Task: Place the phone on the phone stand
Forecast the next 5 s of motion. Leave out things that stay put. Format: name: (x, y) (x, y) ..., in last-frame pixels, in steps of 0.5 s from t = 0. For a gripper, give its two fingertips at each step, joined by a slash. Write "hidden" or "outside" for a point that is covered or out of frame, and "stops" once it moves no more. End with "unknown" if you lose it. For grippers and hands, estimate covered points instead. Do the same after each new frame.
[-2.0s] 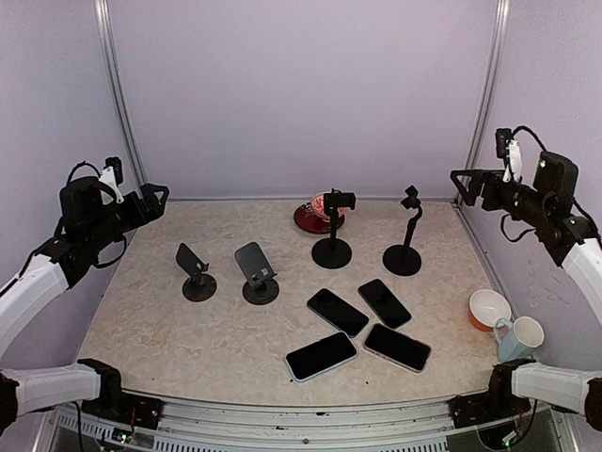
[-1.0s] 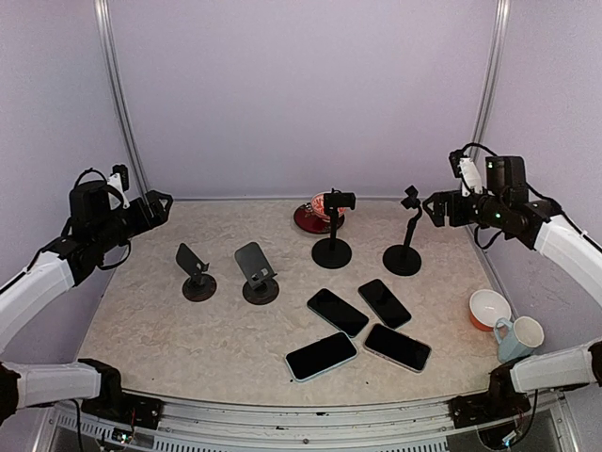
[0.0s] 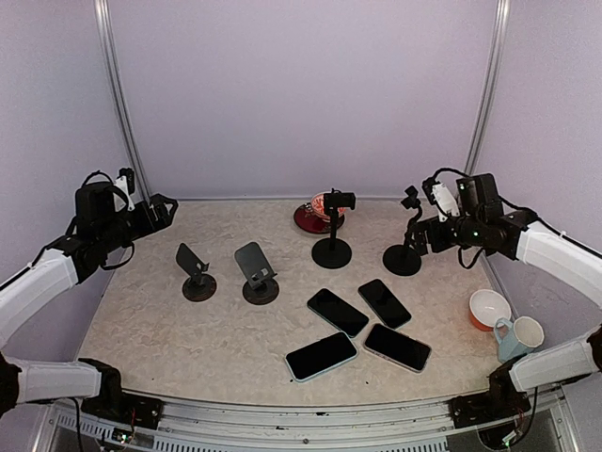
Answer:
black clamp phone stand with round base: (404, 239) (404, 239) (404, 239) (404, 239) (404, 239) (404, 239) (405, 239) (406, 239) (408, 241) (414, 243) (420, 247)
robot's right gripper: (406, 236)/(437, 225) (414, 238)/(448, 232) (410, 223)/(445, 220) (408, 223)/(443, 221) (422, 221)/(456, 221) (415, 212)/(444, 209) (388, 202)/(422, 190) (389, 211)/(421, 193) (403, 202)/(433, 187) (418, 199)/(451, 187) (433, 195)/(467, 189)

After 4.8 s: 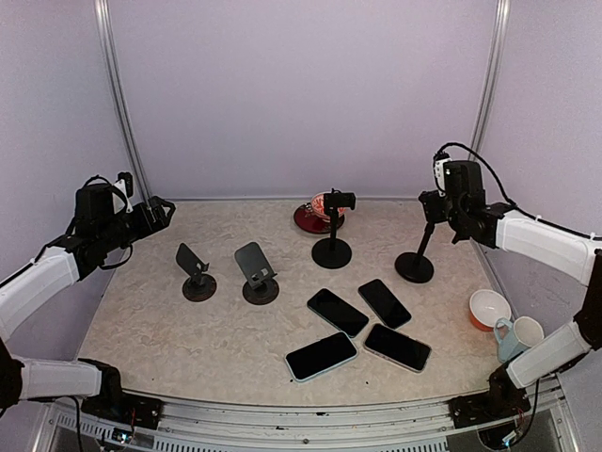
black clamp phone stand with round base: (420, 246) (420, 249) (420, 249) (420, 249) (417, 248) (414, 246) (399, 243) (393, 240) stops
robot's right gripper: (431, 198)/(465, 190) (431, 196)/(463, 195) (421, 206)/(447, 210) (422, 215)/(442, 221) (428, 213)/(439, 216) (427, 212)/(432, 213) (405, 203)/(409, 203) (404, 203)/(410, 200) (410, 188)/(428, 182) (386, 234)/(411, 222) (377, 276)/(405, 262)

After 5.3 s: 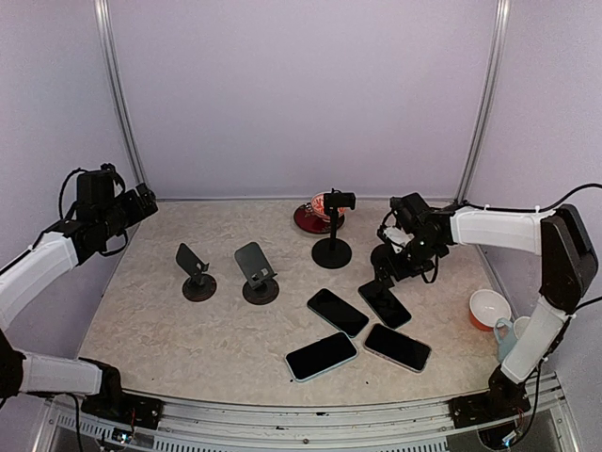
black smartphone: (385, 303) (385, 303) (385, 303) (385, 303) (385, 303) (385, 302) (386, 301) (387, 284) (389, 264) (381, 260) (375, 263)
robot's left gripper: (123, 213)/(153, 196) (132, 212)/(162, 193) (145, 222)/(176, 207) (157, 229)/(188, 217) (151, 232)/(183, 222) (149, 233)/(180, 222) (157, 233)/(187, 224) (202, 240)/(232, 242) (269, 271)/(301, 284) (317, 276)/(350, 290) (338, 282)/(370, 295)
robot's right gripper: (376, 283)/(406, 272) (382, 293)/(413, 282) (384, 311)/(413, 300) (371, 313)/(400, 299) (369, 307)/(395, 292) (369, 306)/(389, 294) (370, 306)/(390, 292) (372, 272)/(394, 258) (374, 260)/(398, 249) (366, 251)/(390, 249) (362, 252)/(386, 251)

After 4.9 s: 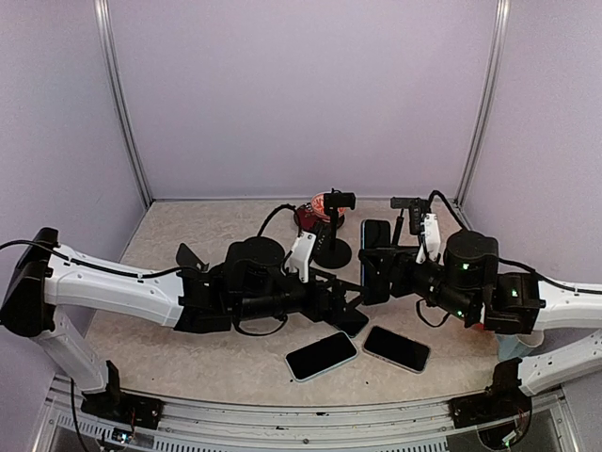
black smartphone: (375, 263) (372, 266) (367, 273) (352, 291) (354, 310) (348, 324) (346, 329) (346, 328) (355, 322) (408, 297) (420, 308)
robot's left gripper: (335, 280)/(367, 293) (350, 286)/(375, 296) (368, 295)/(371, 297) (353, 314)/(355, 315) (354, 340)/(355, 342) (347, 354)/(347, 357) (345, 356)/(344, 358) (345, 355)/(345, 358) (346, 339)/(345, 360) (322, 263)/(341, 293) (339, 190)/(366, 205)
robot's right gripper: (362, 253)/(387, 251) (358, 256)/(384, 254) (352, 264)/(380, 261) (374, 245)/(408, 241) (366, 280)/(390, 248) (351, 300)/(362, 266) (335, 309)/(341, 285) (328, 306)/(330, 296) (333, 297)/(334, 293) (408, 258)/(411, 257) (420, 275)/(423, 274)

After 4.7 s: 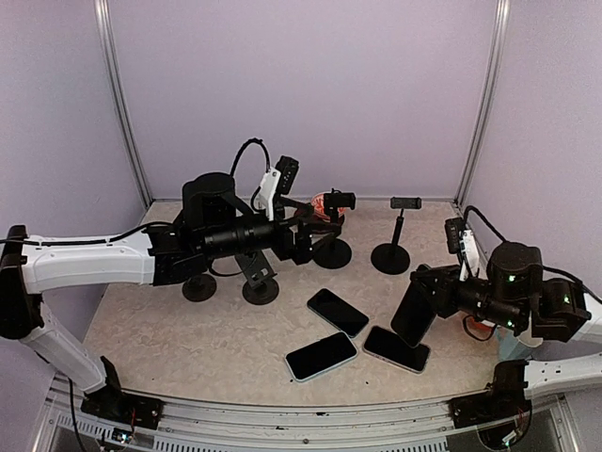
black clamp phone stand with round base: (394, 240) (394, 240) (394, 240) (394, 240) (394, 240) (394, 241) (391, 245) (378, 247) (362, 250) (309, 262) (280, 276)
black smartphone: (417, 306) (423, 310) (429, 308) (429, 308) (429, 309) (428, 309) (430, 310) (434, 312) (438, 315) (433, 317) (428, 318)
robot's left gripper: (314, 211)/(340, 231) (360, 188)/(388, 201) (370, 199)/(406, 210) (365, 206)/(396, 213) (375, 206)/(395, 209) (384, 205)/(390, 206) (393, 212)/(395, 212) (393, 215)/(395, 216) (353, 205)/(355, 206) (287, 217)/(290, 217) (250, 233)/(253, 232)
robot's right gripper: (414, 274)/(416, 274) (420, 282)/(423, 282) (427, 278)/(430, 278) (429, 278)/(432, 278) (427, 280)/(430, 280) (426, 280)/(429, 280) (429, 279)/(432, 279) (436, 283)/(438, 283) (437, 285)/(440, 285) (433, 287)/(435, 287) (426, 287)/(428, 287)

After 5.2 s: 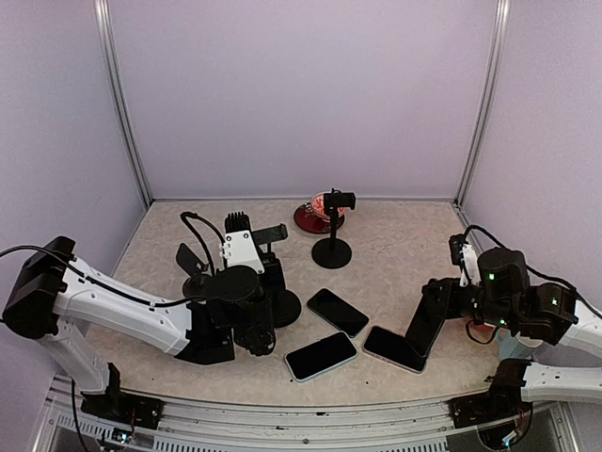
black clamp phone stand with round base: (276, 281) (283, 292) (295, 301) stops
robot's left gripper: (249, 242)/(252, 241) (253, 256)/(256, 255) (271, 275)/(275, 274) (242, 285)/(284, 278) (238, 286)/(288, 277) (239, 295)/(290, 288) (203, 300)/(254, 299) (200, 308)/(248, 305) (179, 301)/(227, 303) (187, 283)/(235, 274) (116, 267)/(146, 240)
robot's right gripper: (425, 288)/(427, 288) (427, 287)/(430, 287) (427, 291)/(430, 291) (427, 292)/(430, 292) (427, 292)/(429, 293) (426, 293)/(428, 293) (426, 293)/(429, 293) (422, 298)/(424, 298) (422, 296)/(425, 296) (420, 299)/(423, 299) (417, 299)/(420, 299)

